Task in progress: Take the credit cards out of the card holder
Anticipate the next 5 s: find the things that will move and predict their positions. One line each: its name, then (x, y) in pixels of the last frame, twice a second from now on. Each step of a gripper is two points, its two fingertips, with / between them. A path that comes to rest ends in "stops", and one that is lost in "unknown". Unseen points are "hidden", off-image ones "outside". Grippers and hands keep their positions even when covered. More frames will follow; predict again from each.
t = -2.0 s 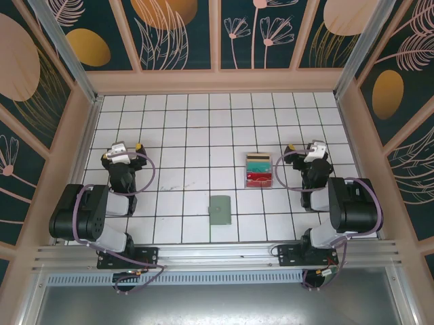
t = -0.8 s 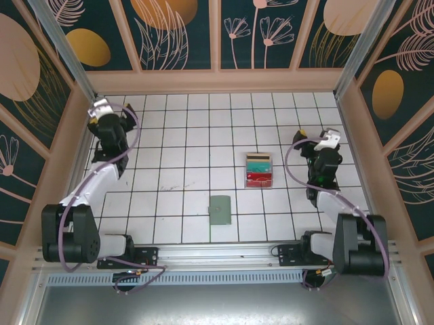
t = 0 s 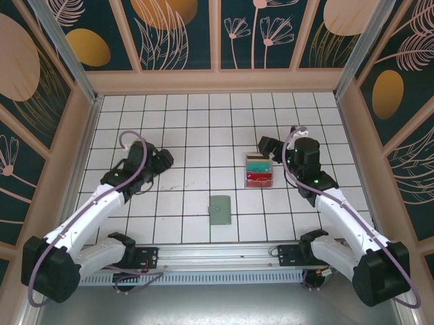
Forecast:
green card holder: (220, 210) (220, 210) (220, 210) (220, 209) (215, 208) (211, 206) (210, 202) (214, 199) stops
robot's left gripper: (151, 166)/(167, 157) (190, 198)/(203, 194) (212, 209)/(222, 208) (213, 210)/(220, 210) (213, 209)/(214, 209) (208, 205)/(208, 205) (209, 204)/(210, 204) (201, 193)/(201, 193) (199, 201)/(209, 201) (206, 199)/(215, 199) (211, 198)/(212, 198)
robot's right gripper: (264, 138)/(284, 144) (246, 167)/(265, 169) (250, 173)/(270, 175) (252, 174)/(271, 176) (242, 181)/(261, 182) (225, 193)/(234, 194) (215, 200)/(218, 200) (218, 196)/(218, 196) stops

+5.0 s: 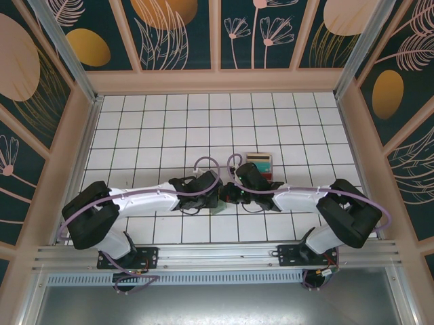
green card holder: (216, 198) (212, 193) (212, 192) (209, 192) (210, 193) stops
robot's left gripper: (211, 198)/(211, 198) (205, 193)/(205, 193) (193, 191)/(194, 191) (203, 183)/(203, 183) (204, 181)/(204, 181) (193, 185)/(193, 185) (186, 187)/(199, 187) (200, 189)/(213, 187) (198, 196)/(210, 194) stops
robot's right gripper: (219, 195)/(220, 195) (216, 190)/(216, 190) (216, 189)/(220, 190) (211, 188)/(221, 190) (209, 188)/(221, 190) (221, 192)/(225, 193) (224, 193)/(225, 193) (224, 194)/(224, 194) (222, 195)/(223, 195) (225, 193)/(226, 193) (227, 194)/(227, 194)

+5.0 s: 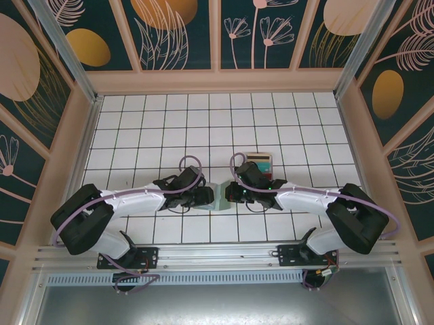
robot's left gripper: (199, 199)/(211, 197) (204, 199)/(217, 197) (207, 196)/(222, 195) (200, 192)/(216, 191) (196, 192)/(213, 190) (198, 196)/(214, 194) (199, 195)/(215, 193) (206, 196)/(221, 195) (213, 198)/(227, 196) (208, 185)/(223, 183) (197, 195)/(213, 192)

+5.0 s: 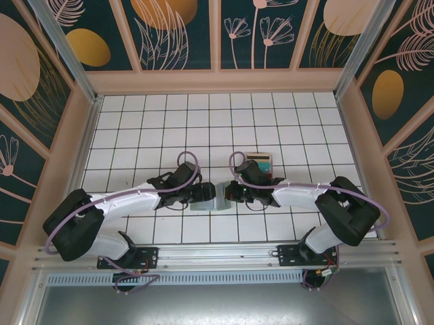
robot's left gripper: (197, 195)/(212, 192) (197, 198)/(213, 195) (201, 198)/(216, 195) (199, 197)/(215, 194) (197, 194)/(213, 192) (200, 197)/(215, 194) (202, 196)/(221, 193) (196, 190)/(213, 188) (194, 194)/(198, 193) (198, 196)/(201, 196) (199, 196)/(202, 196)
robot's right gripper: (226, 194)/(226, 194) (226, 194)/(226, 194) (226, 194)/(226, 194) (226, 194)/(226, 194) (226, 195)/(226, 195) (226, 195)/(227, 195) (226, 195)/(226, 195) (229, 183)/(235, 184) (219, 191)/(219, 192) (214, 195)/(215, 196) (214, 197)/(215, 198)

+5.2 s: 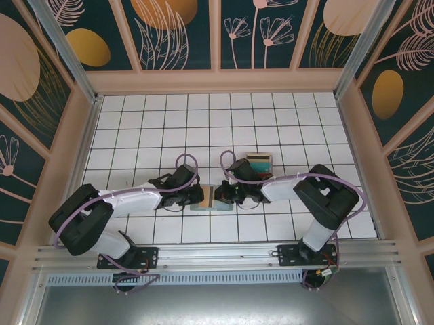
gold credit card with black stripe: (207, 196) (212, 196) (213, 196) (215, 196) (230, 189) (238, 158) (254, 156) hidden hidden hidden (257, 158)
robot's left gripper: (199, 196)/(202, 196) (200, 196)/(200, 196) (200, 196)/(201, 196) (200, 196)/(200, 196) (199, 194)/(203, 193) (199, 173)/(220, 170) (190, 158)/(213, 159) (187, 157)/(210, 159) (185, 159)/(208, 161) stops
robot's right gripper: (214, 198)/(214, 198) (219, 197)/(219, 197) (218, 195)/(221, 196) (222, 196)/(222, 196) (234, 192)/(234, 192) (243, 158)/(243, 158) (262, 154)/(262, 154) (261, 158)/(261, 158) (260, 162)/(260, 162) (259, 162)/(260, 158) (262, 155)/(265, 146)

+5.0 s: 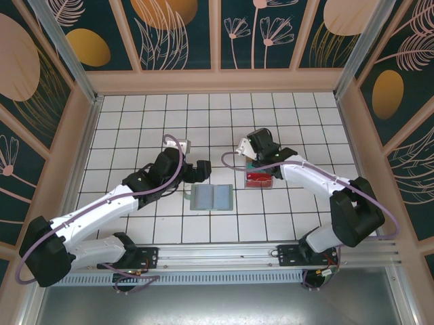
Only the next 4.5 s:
robot's left gripper: (184, 162)/(207, 164) (184, 163)/(207, 165) (184, 164)/(207, 165) (184, 164)/(207, 166) (186, 175)/(208, 174) (191, 187)/(206, 185) (195, 193)/(207, 192) (196, 196)/(208, 196) (200, 197)/(212, 196) (202, 197)/(215, 196)
robot's right gripper: (262, 155)/(265, 146) (258, 164)/(263, 152) (260, 157)/(266, 146) (258, 153)/(268, 144) (236, 172)/(246, 171) (231, 194)/(239, 195) (230, 196)/(235, 197) stops

